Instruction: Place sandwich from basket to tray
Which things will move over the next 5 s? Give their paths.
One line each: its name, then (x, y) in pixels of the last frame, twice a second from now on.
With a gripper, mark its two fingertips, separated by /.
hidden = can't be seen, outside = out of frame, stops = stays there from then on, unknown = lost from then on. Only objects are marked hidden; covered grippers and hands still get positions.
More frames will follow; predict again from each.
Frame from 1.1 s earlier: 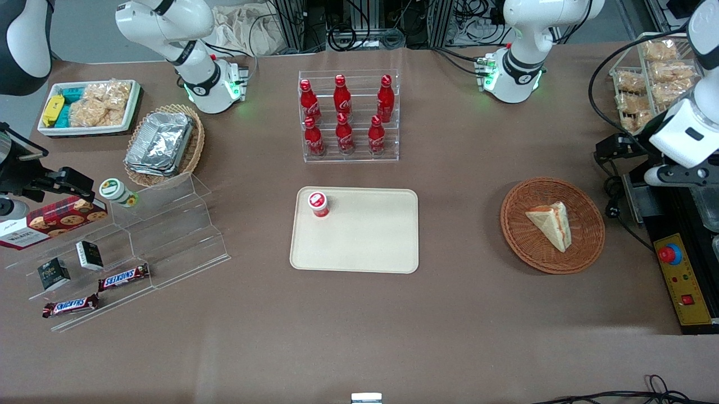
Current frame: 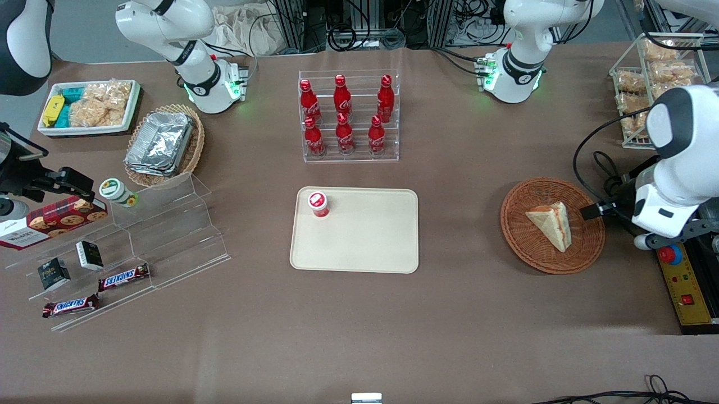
triangular sandwich: (552, 223) (552, 223) (554, 223) (558, 223) (563, 223) (518, 227) (447, 234) hidden hidden hidden (398, 239)
right gripper: (582, 209)/(584, 218) (561, 215)/(566, 224) (554, 217)/(560, 227) (555, 217)/(561, 228) (556, 218)/(562, 229) (511, 223)/(520, 231) (442, 231)/(455, 235) (405, 238)/(420, 241) (390, 241)/(406, 244) (407, 236)/(423, 240) (466, 224)/(481, 228)

